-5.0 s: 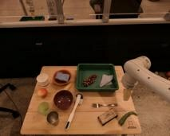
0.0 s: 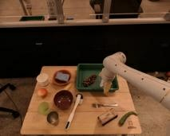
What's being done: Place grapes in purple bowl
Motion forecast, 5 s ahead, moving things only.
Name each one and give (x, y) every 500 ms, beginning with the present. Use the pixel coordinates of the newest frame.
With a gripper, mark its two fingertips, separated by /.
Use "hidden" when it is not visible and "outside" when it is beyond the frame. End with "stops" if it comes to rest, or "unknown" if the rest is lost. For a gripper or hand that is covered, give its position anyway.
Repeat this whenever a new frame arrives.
robot's right gripper: (105, 91)/(100, 76) (103, 91)/(98, 76) (103, 91)/(97, 76) (103, 90)/(97, 76) (103, 87)/(96, 72) (101, 84)/(92, 71) (98, 84)/(88, 72) (96, 85)/(87, 74) (95, 86)/(86, 74) (95, 87)/(86, 76) (94, 86)/(87, 78)

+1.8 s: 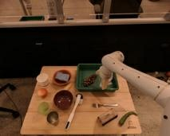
bunch of dark red grapes: (90, 81) (90, 81) (90, 81) (90, 81) (90, 81) (90, 81) (90, 81) (88, 81) (86, 81) (84, 81) (82, 82)
robot's right gripper: (103, 88)/(96, 74) (102, 85)/(94, 71) (99, 84)/(90, 72) (96, 85)/(87, 73) (96, 85)/(87, 74) (95, 86)/(87, 75) (95, 87)/(87, 76) (93, 86)/(87, 79) (93, 83)/(90, 79) (92, 82)/(91, 81) (92, 78)/(92, 77)

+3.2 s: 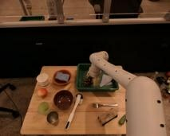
bunch of dark red grapes: (90, 81) (88, 81) (86, 81) (84, 82) (82, 82) (80, 82) (78, 83) (76, 83) (74, 83) (72, 83) (71, 85)
robot's right gripper: (94, 86)/(87, 78) (93, 87)/(87, 79) (92, 81)/(91, 80) (92, 81)/(91, 80) (92, 78)/(92, 77) (91, 76)/(90, 75) (88, 76)/(87, 75) (85, 76)/(84, 75) (79, 77)/(78, 76) (75, 79)/(74, 78) (71, 82)/(70, 81)

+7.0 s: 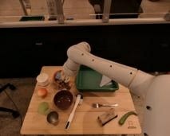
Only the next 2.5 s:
bunch of dark red grapes: (63, 85) (60, 84) (58, 87) (59, 93) (60, 97) (62, 99)
robot's right gripper: (65, 81)/(64, 80) (62, 80)/(61, 79) (60, 82)/(59, 81) (61, 88)/(60, 87) (62, 92)/(61, 91) (67, 96)/(63, 92)

